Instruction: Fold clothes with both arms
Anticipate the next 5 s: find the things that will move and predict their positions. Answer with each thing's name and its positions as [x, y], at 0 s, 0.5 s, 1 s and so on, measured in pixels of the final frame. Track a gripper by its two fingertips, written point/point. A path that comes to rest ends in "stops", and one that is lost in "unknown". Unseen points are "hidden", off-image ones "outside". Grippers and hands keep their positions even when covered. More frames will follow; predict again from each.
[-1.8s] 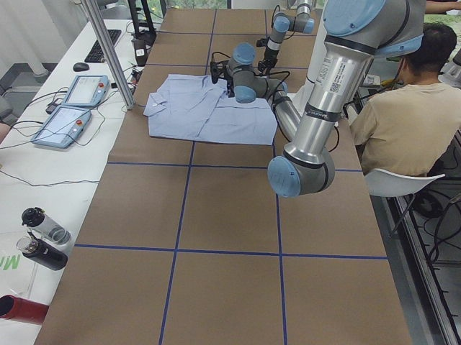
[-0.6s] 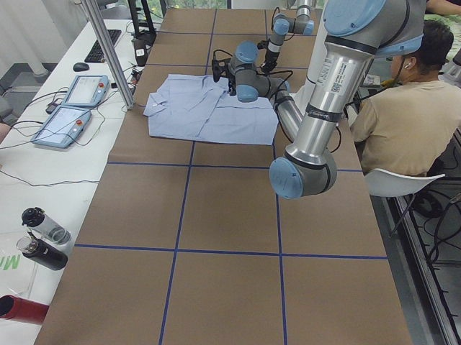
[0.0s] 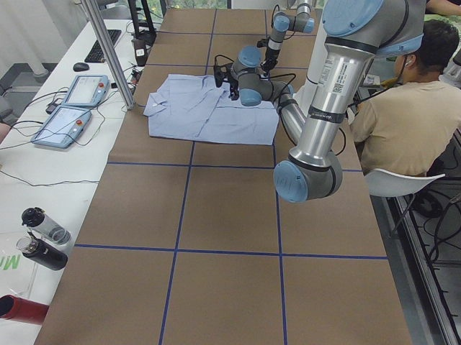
robot's left gripper: [230, 97]/[227, 78] [249, 119]/[245, 102] [268, 136]/[263, 122] [272, 143]/[266, 131] [272, 145]/[267, 134] [273, 146]/[268, 137] [273, 147]/[268, 138] [272, 146]/[268, 139] [269, 143]/[269, 142] [272, 137]/[272, 136] [280, 130]/[280, 129]

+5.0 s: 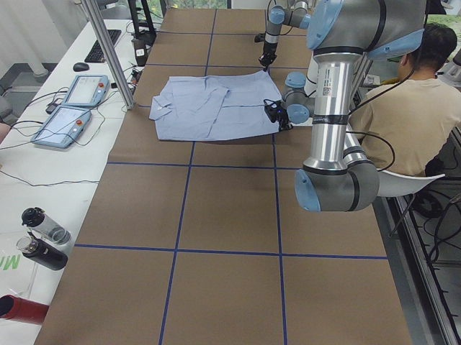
light blue shirt: [218, 107] [214, 107] [211, 107] [207, 107] [204, 106] [200, 107] [197, 107] [194, 107] [192, 107] stops
robot's left gripper: [280, 130]/[280, 130] [272, 122]/[272, 122] [259, 115]/[259, 114] [257, 112]/[256, 112] [251, 112]/[250, 111] [230, 113]/[229, 112] [207, 116]/[207, 115] [186, 120]/[186, 119] [171, 125]/[171, 125] [164, 128]/[164, 127] [161, 132]/[161, 132]
robot's right gripper: [265, 71]/[265, 71] [257, 66]/[258, 66] [248, 58]/[248, 58] [244, 52]/[244, 52] [239, 54]/[239, 54] [230, 54]/[231, 54] [217, 55]/[217, 55] [198, 56]/[198, 56] [183, 59]/[184, 59] [178, 65]/[179, 65] [178, 68]/[178, 68]

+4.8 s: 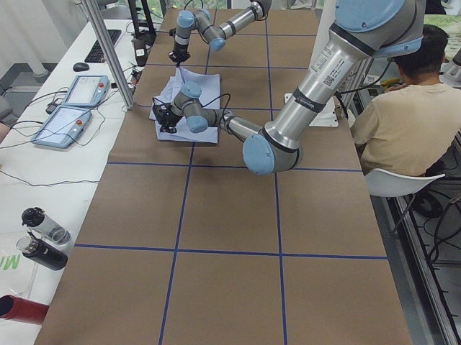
light blue shirt: [188, 108] [188, 108] [188, 108] [188, 109] [188, 109] [188, 109] [191, 108] [195, 107] [211, 103] [237, 96] [246, 93]
robot's left gripper: [162, 131]/[162, 131] [161, 134]/[160, 130] [162, 128]/[157, 115] [165, 123]/[161, 110] [166, 125]/[162, 112] [166, 129]/[162, 117] [167, 136]/[163, 123] [166, 136]/[162, 123] [176, 124]/[173, 111] [195, 118]/[191, 105] [221, 118]/[216, 105]
robot's right gripper: [178, 67]/[178, 67] [177, 69]/[178, 69] [173, 67]/[183, 67] [198, 71]/[211, 71] [213, 75]/[224, 74] [215, 78]/[224, 77] [214, 77]/[217, 77] [218, 74]/[218, 74] [255, 76]/[255, 76] [286, 73]/[286, 73] [286, 72]/[291, 67]

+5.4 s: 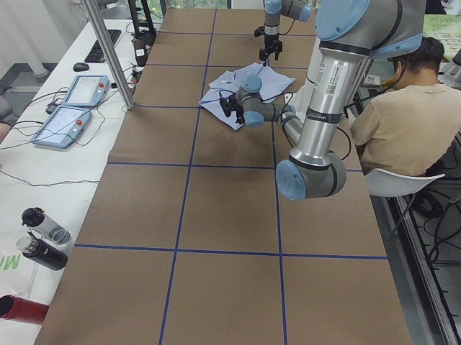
light blue shirt: [246, 93] [246, 93] [246, 93] [244, 94] [238, 96] [230, 99] [220, 103] [217, 104] stops
robot's left gripper: [237, 122]/[231, 110] [240, 128]/[235, 118] [240, 129]/[236, 120] [236, 126]/[236, 125] [217, 124]/[217, 124] [182, 117]/[182, 117] [168, 113]/[168, 112] [178, 118]/[177, 104] [192, 122]/[190, 105] stops
robot's right gripper: [265, 66]/[276, 60] [248, 61]/[260, 58] [246, 62]/[258, 59] [246, 63]/[258, 59] [246, 63]/[258, 59] [244, 62]/[256, 59] [243, 62]/[255, 59] [245, 73]/[256, 69] [259, 86]/[263, 76] [262, 93]/[260, 82] [263, 93]/[259, 81]

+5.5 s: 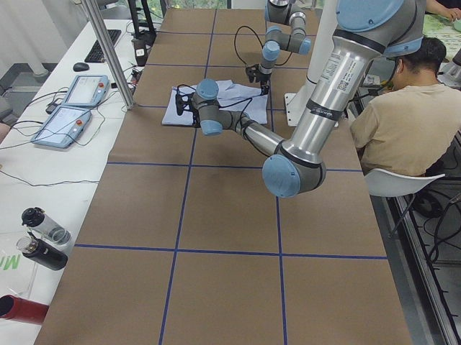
robot's left gripper: [194, 124]/[192, 106] [194, 124]/[192, 107] [194, 124]/[192, 106] [195, 122]/[192, 105] [195, 121]/[192, 103] [195, 121]/[193, 103] [196, 122]/[193, 104] [196, 122]/[194, 104] [196, 121]/[194, 103] [197, 118]/[195, 100] [198, 116]/[196, 98]
robot's right gripper: [262, 95]/[258, 83] [260, 95]/[256, 82] [254, 92]/[250, 80] [249, 84]/[244, 72] [247, 79]/[242, 67] [243, 81]/[239, 69] [236, 90]/[232, 78] [226, 88]/[222, 76] [222, 76]/[219, 64] [224, 73]/[224, 62] [227, 77]/[235, 70]

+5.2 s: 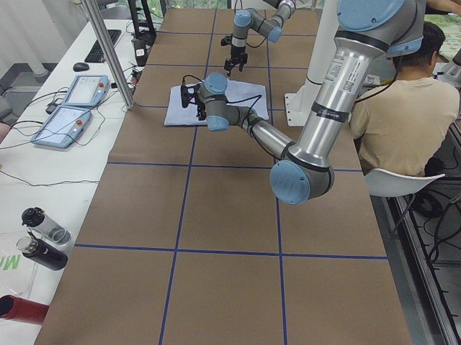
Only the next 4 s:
robot's right gripper: [229, 76]/[240, 71] [241, 79]/[254, 76] [248, 84]/[260, 81] [246, 82]/[258, 81] [253, 86]/[264, 85] [256, 88]/[266, 86] [254, 87]/[263, 86] [254, 87]/[262, 86] [258, 87]/[259, 87]

